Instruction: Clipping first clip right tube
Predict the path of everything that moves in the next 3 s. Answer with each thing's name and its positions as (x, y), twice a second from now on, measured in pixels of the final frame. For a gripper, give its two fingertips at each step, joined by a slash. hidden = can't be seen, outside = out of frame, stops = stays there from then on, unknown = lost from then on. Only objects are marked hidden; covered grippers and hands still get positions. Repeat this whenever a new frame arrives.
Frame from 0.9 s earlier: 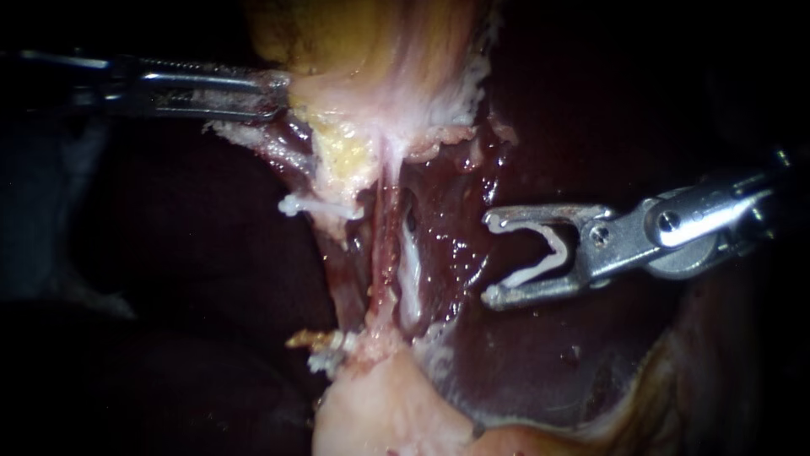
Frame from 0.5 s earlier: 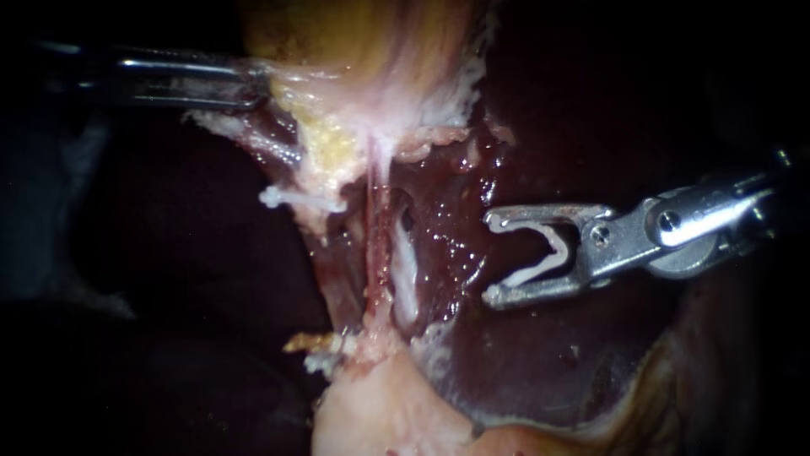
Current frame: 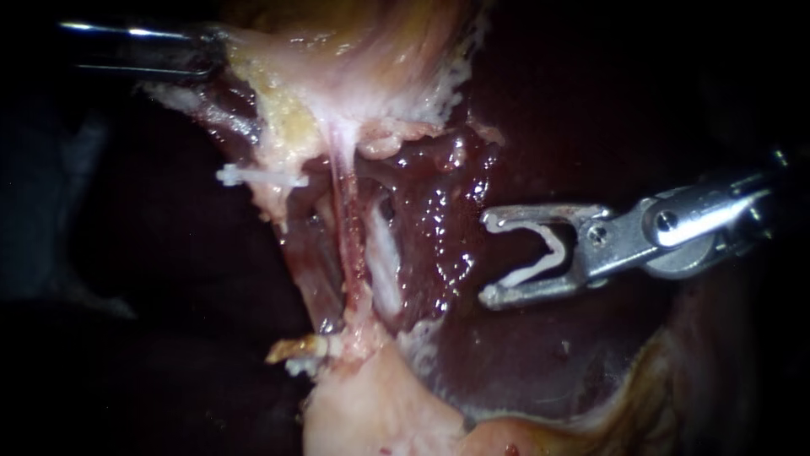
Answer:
white surgical clip: (530, 255) (471, 272) (427, 285) (382, 299) (353, 316) (345, 338) (338, 361)
thin red artery tube: (349, 228) (353, 231) (354, 231) (354, 232) (352, 236) (348, 247) (343, 257)
right gripper: (485, 219)/(483, 298) (429, 238)/(421, 314) (384, 255)/(379, 326) (339, 272)/(336, 338) (308, 294)/(307, 353) (299, 323)/(299, 371) (290, 352)/(291, 389)

